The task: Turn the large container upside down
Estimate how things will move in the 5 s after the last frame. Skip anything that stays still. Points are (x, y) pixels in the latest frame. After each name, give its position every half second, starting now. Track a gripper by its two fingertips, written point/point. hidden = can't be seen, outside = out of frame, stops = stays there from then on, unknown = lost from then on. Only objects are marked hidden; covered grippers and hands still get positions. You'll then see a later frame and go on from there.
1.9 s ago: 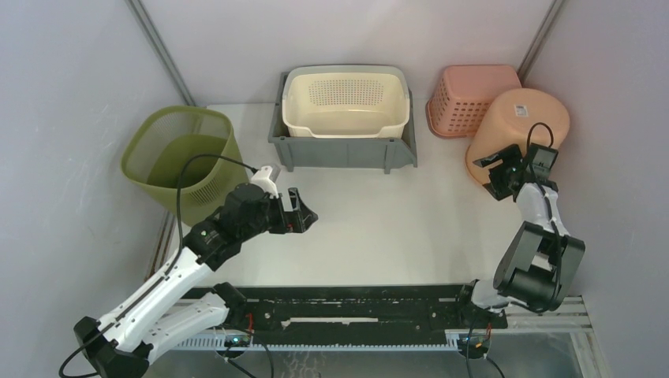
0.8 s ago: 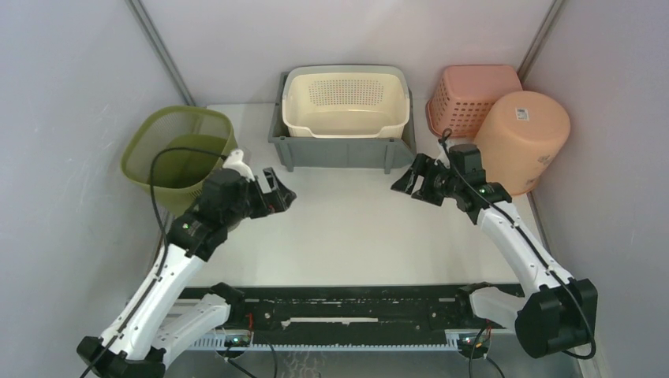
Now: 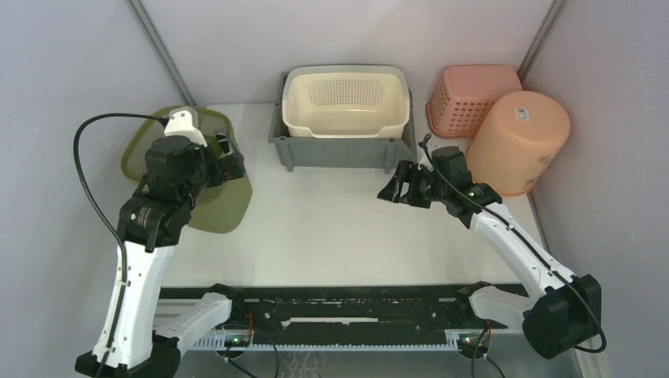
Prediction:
green slotted basket: (193, 172) (193, 172) (193, 172) (193, 175) (192, 182) (195, 185) (221, 182) (262, 180) (301, 180) (323, 185) (330, 189)
robot's left gripper: (205, 164)/(240, 155) (203, 163)/(239, 158) (216, 163)/(240, 161) (223, 163)/(231, 162) (228, 164)/(228, 164) (230, 164)/(230, 164) (248, 165)/(248, 165) (270, 164)/(270, 164) (281, 177)/(281, 177) (289, 187)/(289, 187) (289, 192)/(295, 187)
robot's right gripper: (379, 195)/(399, 199) (380, 199)/(399, 202) (381, 205)/(400, 208) (381, 207)/(400, 209) (381, 208)/(400, 210) (381, 208)/(400, 211) (383, 207)/(401, 209) (385, 208)/(403, 211) (386, 207)/(405, 210) (387, 208)/(408, 212) (386, 199)/(407, 203)

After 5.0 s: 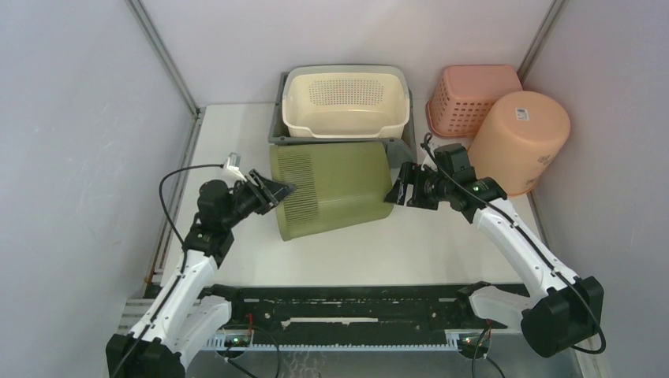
green slotted basket: (330, 189) (331, 188) (328, 188) (328, 188) (328, 187) (328, 187) (333, 190) (344, 195) (346, 199) stops
robot's left gripper: (288, 192)/(295, 187) (281, 195)/(296, 183) (275, 192)/(291, 179) (281, 192)/(295, 180) (286, 183)/(297, 176) (288, 183)/(298, 174) (296, 181)/(299, 179) (319, 196)/(322, 194) (326, 205)/(337, 201) (320, 196)/(328, 192) (312, 194)/(319, 189)
robot's right gripper: (386, 199)/(407, 203) (388, 198)/(410, 202) (392, 183)/(412, 189) (394, 174)/(413, 181) (393, 175)/(412, 181) (391, 169)/(409, 175) (383, 171)/(398, 176) (395, 191)/(412, 195) (404, 196)/(422, 201) (396, 201)/(413, 205) (395, 202)/(411, 206)

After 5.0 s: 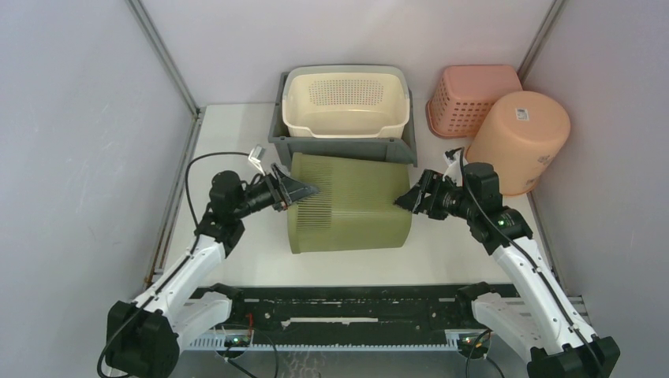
green slotted basket: (348, 203) (348, 203) (348, 203) (350, 201) (353, 200) (366, 197) (401, 196) (431, 189) (457, 190) (478, 181) (498, 166)
robot's left gripper: (311, 194)/(318, 189) (311, 201)/(318, 193) (310, 195)/(316, 189) (312, 198)/(313, 197) (317, 198)/(317, 198) (328, 192)/(328, 192) (361, 193)/(361, 193) (398, 179)/(398, 179) (432, 183)/(432, 183) (422, 180)/(422, 180) (452, 153)/(452, 153)
robot's right gripper: (395, 202)/(411, 206) (394, 202)/(411, 206) (394, 202)/(410, 206) (393, 201)/(409, 205) (396, 197)/(413, 200) (408, 180)/(425, 183) (416, 177)/(434, 179) (444, 157)/(468, 164) (449, 161)/(473, 169) (450, 166)/(475, 173) (457, 159)/(482, 167)

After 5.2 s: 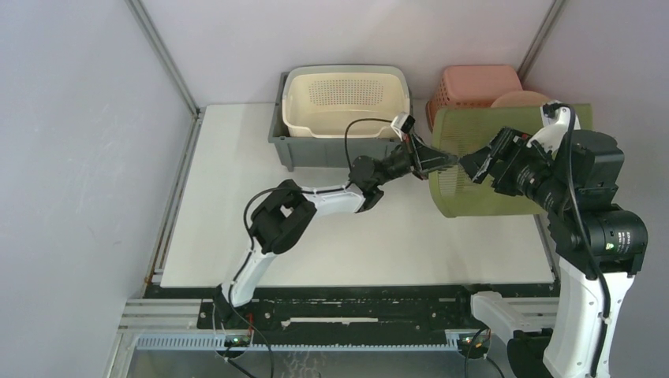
green slotted basket: (507, 160) (479, 177) (451, 195) (424, 197) (400, 201) (391, 202) (388, 202) (385, 200) (381, 201) (376, 200) (358, 195)
robot's left gripper: (459, 158)/(459, 158) (458, 191)/(458, 191) (412, 191)/(412, 191) (381, 205)/(381, 205) (359, 210)/(358, 209) (356, 220)/(352, 213) (354, 221)/(350, 214) (352, 211)/(350, 205) (347, 211)/(349, 207) (345, 210)/(350, 206) (348, 188)/(352, 185)
robot's right gripper: (462, 157)/(487, 164) (454, 163)/(479, 171) (446, 165)/(469, 172) (432, 173)/(454, 178) (423, 176)/(445, 181) (429, 171)/(452, 178) (432, 169)/(453, 176) (421, 171)/(440, 177) (409, 175)/(427, 179) (391, 180)/(408, 183) (386, 180)/(402, 184)

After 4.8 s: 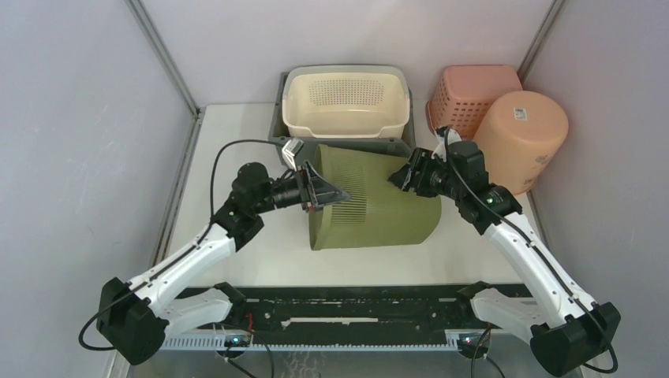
green slotted basket: (373, 199) (341, 194) (327, 201) (319, 203) (317, 203) (317, 203) (317, 203) (323, 203) (334, 206) (346, 210) (350, 210)
robot's left gripper: (347, 199)/(351, 195) (356, 167)/(358, 166) (366, 189)/(369, 188) (361, 177)/(365, 177) (288, 155)/(297, 156) (248, 187)/(267, 179) (248, 209)/(267, 199) (272, 201)/(286, 194) (301, 201)/(315, 197) (291, 198)/(307, 199) (244, 204)/(265, 205)
robot's right gripper: (389, 179)/(405, 183) (379, 202)/(395, 205) (380, 211)/(396, 215) (387, 190)/(405, 192) (353, 179)/(372, 175) (294, 171)/(318, 167) (294, 166)/(319, 165) (302, 166)/(326, 165) (311, 160)/(335, 160) (311, 168)/(336, 168) (282, 182)/(309, 182)

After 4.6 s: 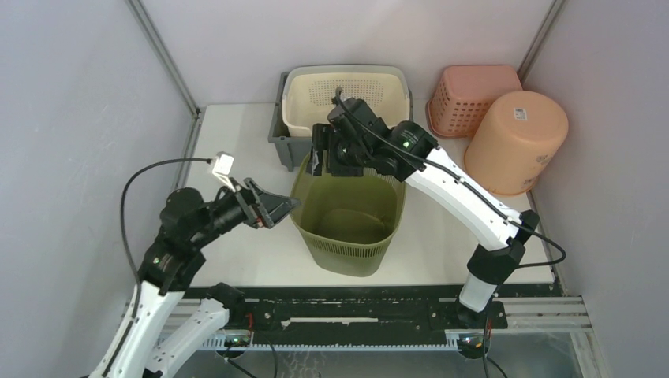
green slotted basket: (349, 211) (350, 210) (351, 209) (376, 206) (392, 203) (398, 200) (400, 199) (360, 201) (328, 202) (317, 204) (319, 206)
robot's left gripper: (282, 198)/(298, 200) (241, 209)/(262, 210) (240, 215)/(261, 217) (241, 215)/(263, 218) (246, 215)/(267, 217) (251, 215)/(272, 217) (254, 214)/(275, 216) (252, 211)/(274, 212) (246, 198)/(269, 196) (240, 176)/(264, 163) (255, 160)/(276, 145)
robot's right gripper: (309, 170)/(334, 170) (271, 188)/(298, 187) (292, 198)/(308, 197) (325, 201)/(338, 199) (342, 205)/(356, 204) (348, 192)/(353, 192) (352, 192)/(353, 192) (326, 180)/(327, 180) (335, 184)/(336, 184) (346, 183)/(346, 183) (345, 192)/(345, 192)

